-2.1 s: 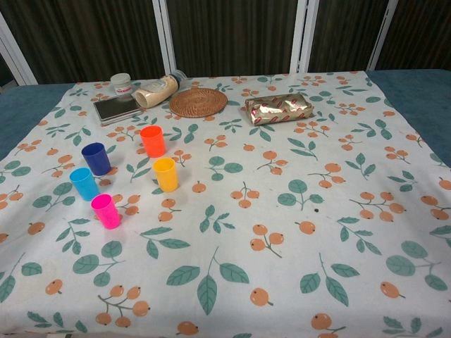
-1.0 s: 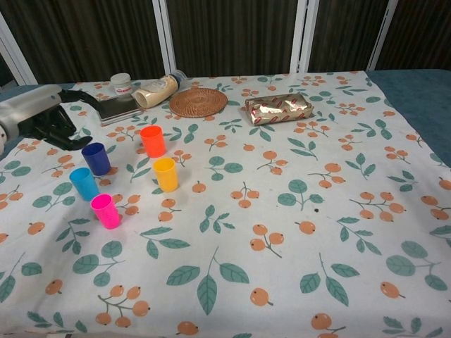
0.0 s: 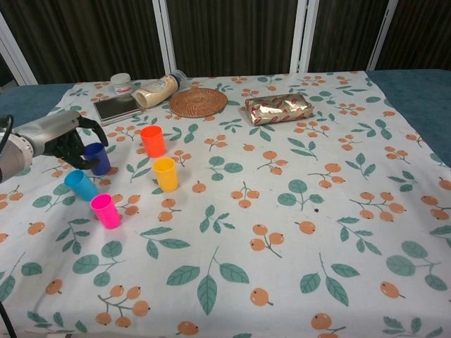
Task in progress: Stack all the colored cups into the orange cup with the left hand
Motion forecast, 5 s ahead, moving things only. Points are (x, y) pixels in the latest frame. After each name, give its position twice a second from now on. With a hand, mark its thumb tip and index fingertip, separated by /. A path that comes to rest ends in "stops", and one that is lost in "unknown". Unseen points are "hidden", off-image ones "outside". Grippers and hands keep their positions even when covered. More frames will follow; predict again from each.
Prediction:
dark blue cup: (97, 159) (97, 146) (128, 113) (143, 116) (149, 133) (152, 140) stops
yellow cup: (166, 175) (166, 175) (166, 175) (166, 175) (166, 175) (166, 175) (166, 175) (165, 157) (165, 127) (151, 115) (149, 125)
left robot hand: (99, 161)/(107, 146) (98, 148)/(105, 134) (131, 115)/(135, 99) (147, 119)/(150, 103) (153, 130)/(159, 96) (168, 151)/(179, 103) (169, 174)/(182, 140) (165, 163)/(175, 140) (164, 132)/(171, 111) (150, 119)/(155, 101) (149, 129)/(154, 111)

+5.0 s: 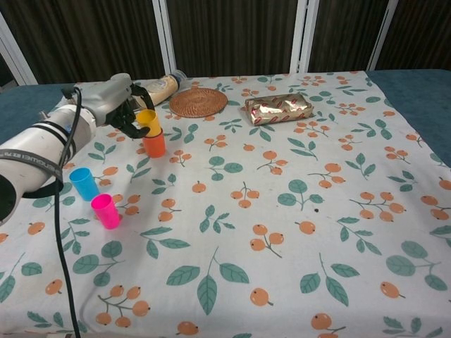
yellow cup: (149, 125) (151, 132) (152, 138) stops
light blue cup: (85, 184) (85, 184) (85, 184) (85, 184) (88, 179) (109, 127) (132, 102) (143, 121) (152, 138) stops
left robot hand: (149, 129)/(154, 111) (129, 146)/(139, 116) (88, 172)/(105, 132) (78, 190)/(93, 164) (82, 186)/(93, 167) (106, 132)/(112, 113) (129, 108)/(133, 87) (141, 127)/(144, 107) (147, 131)/(150, 86) (112, 172)/(130, 114) (97, 220)/(121, 168)

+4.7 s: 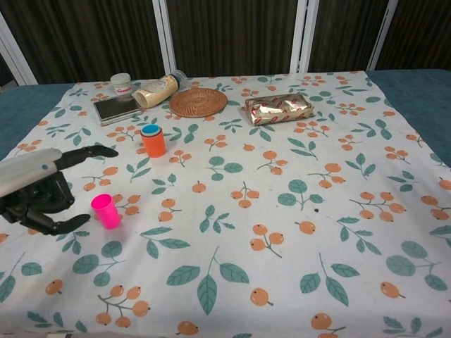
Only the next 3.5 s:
pink cup: (106, 211) (106, 211) (106, 197) (120, 151) (146, 101) (152, 116) (150, 129) (149, 136)
left robot hand: (90, 216)/(118, 154) (102, 224)/(123, 181) (106, 206)/(119, 181) (122, 157)/(129, 141) (151, 106)/(153, 89) (157, 121)/(159, 105) (151, 128)/(154, 99) (106, 148)/(120, 95)

